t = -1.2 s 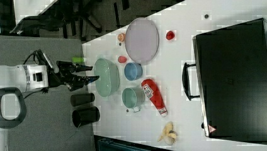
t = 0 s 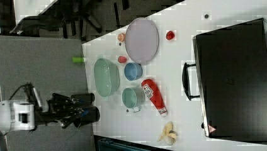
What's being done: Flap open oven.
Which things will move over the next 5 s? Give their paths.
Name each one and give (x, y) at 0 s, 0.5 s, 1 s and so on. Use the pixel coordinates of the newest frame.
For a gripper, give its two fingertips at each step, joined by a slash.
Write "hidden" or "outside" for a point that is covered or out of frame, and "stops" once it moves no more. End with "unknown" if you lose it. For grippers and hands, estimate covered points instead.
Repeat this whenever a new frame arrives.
blue oven door with black handle: (196, 81) (196, 81) (196, 81) (196, 81) (196, 81) (196, 81) (196, 81) (195, 81) (192, 81) (189, 80) (189, 80)
black two-finger gripper: (85, 103)/(88, 111) (113, 97)/(117, 102) (142, 90)/(147, 93) (163, 87)/(168, 89) (179, 85)/(184, 87) (195, 83)/(199, 85) (195, 83)/(199, 84) (192, 83)/(195, 83) (185, 81)/(188, 82) (179, 82)/(182, 82) (175, 82)/(177, 83)

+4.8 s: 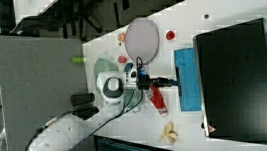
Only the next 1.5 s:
black two-finger gripper: (176, 83)/(179, 83) (170, 80)/(172, 82) (159, 77)/(161, 79) (122, 68)/(124, 71)

